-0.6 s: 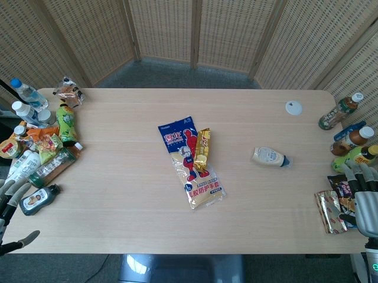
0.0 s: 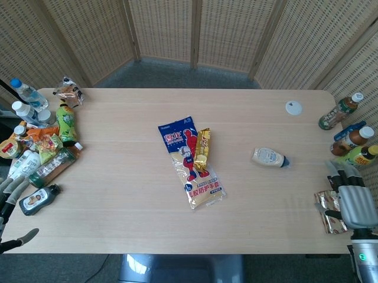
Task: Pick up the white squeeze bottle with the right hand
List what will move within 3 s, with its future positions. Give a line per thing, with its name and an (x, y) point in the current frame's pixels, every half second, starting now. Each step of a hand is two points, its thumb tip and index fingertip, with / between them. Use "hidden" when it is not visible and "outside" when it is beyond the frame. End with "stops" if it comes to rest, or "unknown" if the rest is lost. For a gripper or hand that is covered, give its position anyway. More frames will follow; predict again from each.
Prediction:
white squeeze bottle: (270, 157) (270, 157) (270, 157) (270, 157) (271, 156) (266, 152) (258, 146)
left robot hand: (39, 229)/(30, 180) (38, 226)/(28, 177) (37, 225)/(27, 175) (37, 221)/(26, 173) stops
right robot hand: (316, 204)/(327, 161) (270, 182)/(276, 143) (260, 171)/(265, 136) (263, 167)/(269, 133) (266, 164)/(269, 140) (261, 160)/(263, 142) (252, 156)/(255, 134)

